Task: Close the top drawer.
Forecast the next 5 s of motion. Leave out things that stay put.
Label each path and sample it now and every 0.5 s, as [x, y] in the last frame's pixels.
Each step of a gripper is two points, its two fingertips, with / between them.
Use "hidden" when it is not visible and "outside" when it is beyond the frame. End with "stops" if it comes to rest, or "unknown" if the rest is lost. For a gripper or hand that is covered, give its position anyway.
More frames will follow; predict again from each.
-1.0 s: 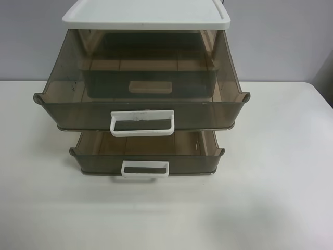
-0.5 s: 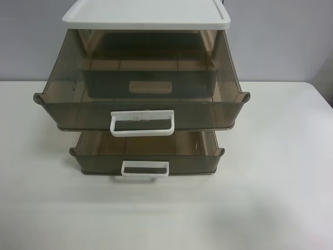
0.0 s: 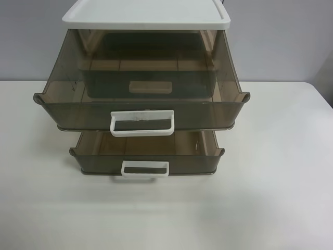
smoky translucent drawer with white handle: [143, 84] [143, 84] [143, 84] [143, 84] [142, 79] [145, 66] [146, 54] [148, 48] stops
black robot gripper: outside outside [114, 198]/[119, 186] [97, 238]/[103, 224] [105, 221]/[110, 209] [120, 175]/[124, 166] [119, 124]/[124, 119] [115, 100]/[121, 97] [126, 80]/[132, 76] [183, 76]/[190, 73] [307, 143]/[312, 148]

